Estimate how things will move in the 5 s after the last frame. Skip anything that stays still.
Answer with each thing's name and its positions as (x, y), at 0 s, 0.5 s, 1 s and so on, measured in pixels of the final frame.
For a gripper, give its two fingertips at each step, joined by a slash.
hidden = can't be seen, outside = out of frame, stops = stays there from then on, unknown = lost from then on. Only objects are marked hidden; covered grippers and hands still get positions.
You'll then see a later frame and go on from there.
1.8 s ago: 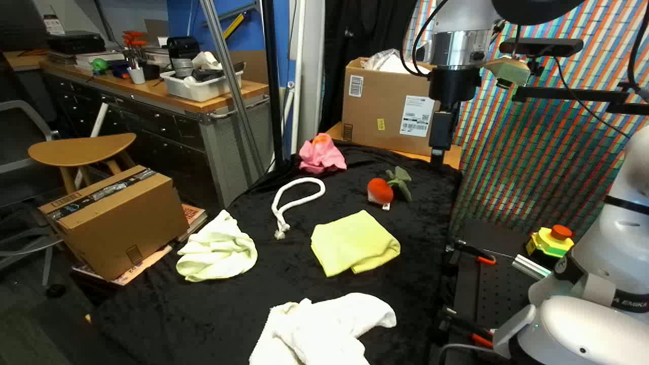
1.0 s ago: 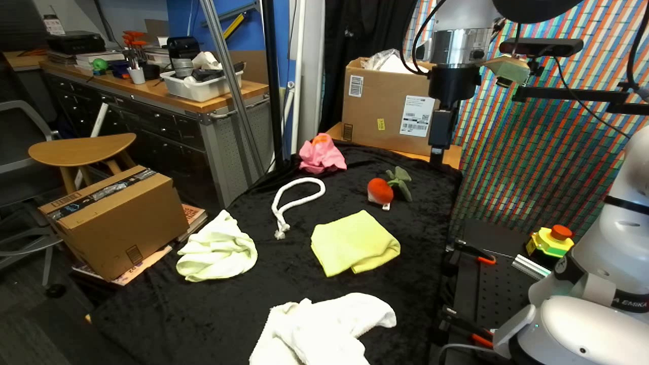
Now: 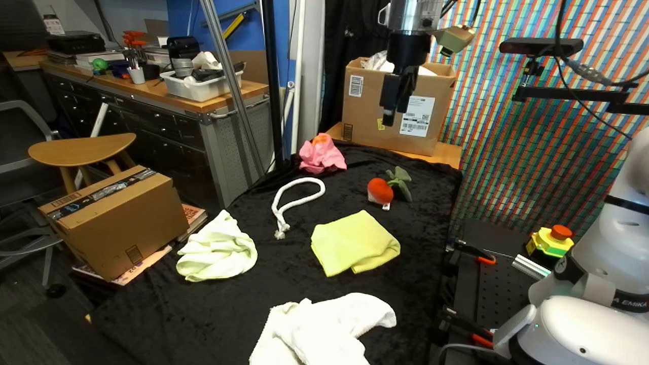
gripper: (402, 112)/(389, 125) (359, 103)/(343, 113) (336, 113)/(319, 123) (335, 127)/(319, 137) (334, 141)/(317, 151) (333, 150)/(317, 161) (334, 152)/(317, 162) (330, 157)/(321, 162) (326, 159)/(324, 160) (336, 152)/(335, 152) (339, 141)/(337, 142)

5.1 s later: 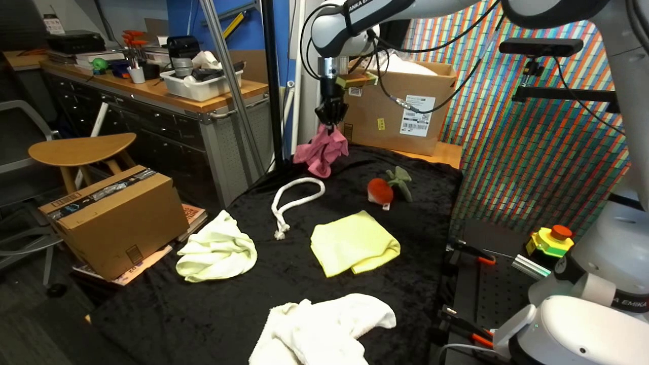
pink cloth with orange pattern: (322, 150) (320, 143) (334, 155) (335, 172) (330, 184) (323, 195) (319, 202) stops
gripper: (335, 136)/(333, 136) (334, 121)/(332, 122) (354, 129)/(354, 130) (360, 147)/(359, 149) (346, 154)/(345, 156) (342, 159)/(340, 161) (337, 168)/(335, 170) (346, 169)/(332, 180) (370, 170)/(351, 189) (391, 185)/(375, 208) (387, 209)/(371, 233)

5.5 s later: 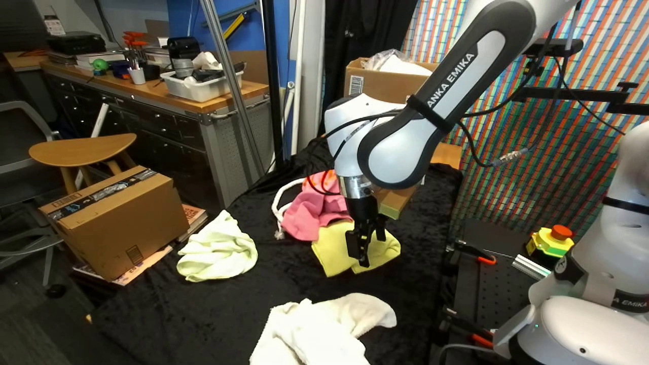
yellow cloth: (354, 243) (354, 244) (354, 244) (354, 244) (353, 245) (354, 245) (354, 238) (354, 234) (355, 237) (356, 247) (357, 256)
gripper: (381, 240)/(366, 264) (374, 245)/(360, 269) (369, 242)/(355, 265) (366, 246)/(355, 262) (361, 249)/(357, 255) (363, 251)/(362, 254) (366, 238)/(365, 241) (367, 229)/(365, 233) (365, 229)/(364, 232) (363, 225)/(360, 234) (358, 210)/(348, 234)

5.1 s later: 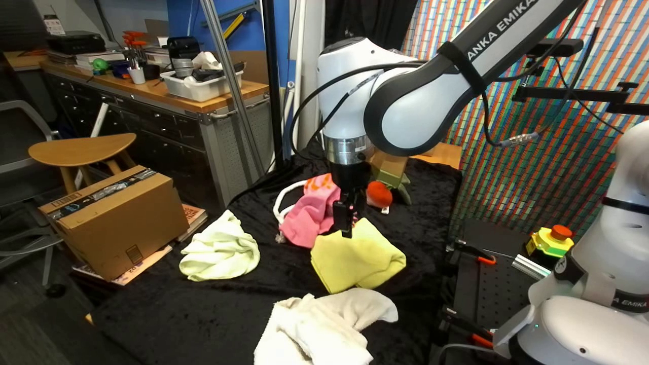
yellow cloth: (357, 258) (357, 258) (357, 258) (357, 258) (357, 258) (356, 258) (354, 257) (351, 234) (335, 197) (320, 167) (321, 180)
gripper: (358, 210)/(348, 234) (373, 224)/(361, 251) (387, 234)/(375, 261) (394, 238)/(382, 265) (395, 244)/(385, 267) (392, 254)/(389, 260) (384, 245)/(383, 247) (367, 208)/(366, 209) (347, 161)/(346, 162) (330, 137)/(329, 138) (325, 155)/(324, 156)

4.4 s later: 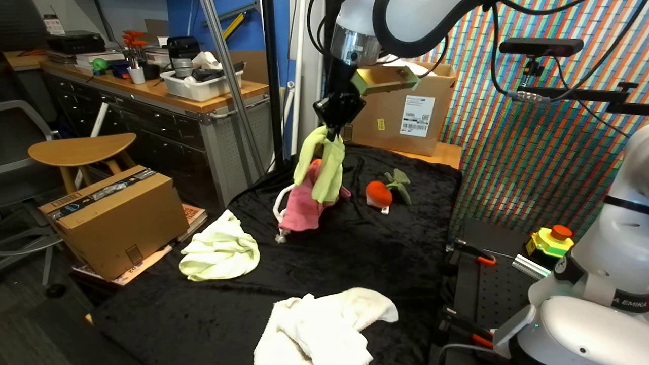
yellow cloth: (320, 164) (320, 177) (328, 193) stops
gripper: (333, 138)/(331, 139) (325, 150)/(323, 150) (330, 170)/(329, 171) (330, 178)/(328, 179) (335, 162)/(321, 170) (335, 128)/(310, 145) (309, 134)/(285, 156) (285, 162)/(259, 187) (266, 189)/(238, 214) (252, 207)/(229, 235) (238, 216)/(219, 245)

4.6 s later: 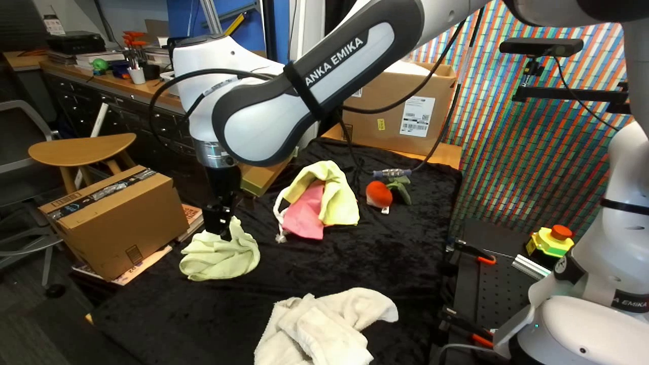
pale green cloth: (221, 250) (221, 250) (221, 250) (221, 251) (222, 252) (222, 251) (221, 246) (240, 224) (281, 191) (307, 179) (316, 197)
gripper: (250, 209)/(228, 237) (235, 217)/(217, 246) (234, 214)/(217, 242) (237, 209)/(221, 236) (240, 220)/(225, 246) (239, 232)/(233, 243) (233, 227)/(232, 229) (252, 199)/(250, 201) (291, 163)/(289, 165) (321, 154)/(319, 155) (331, 177)/(329, 179)

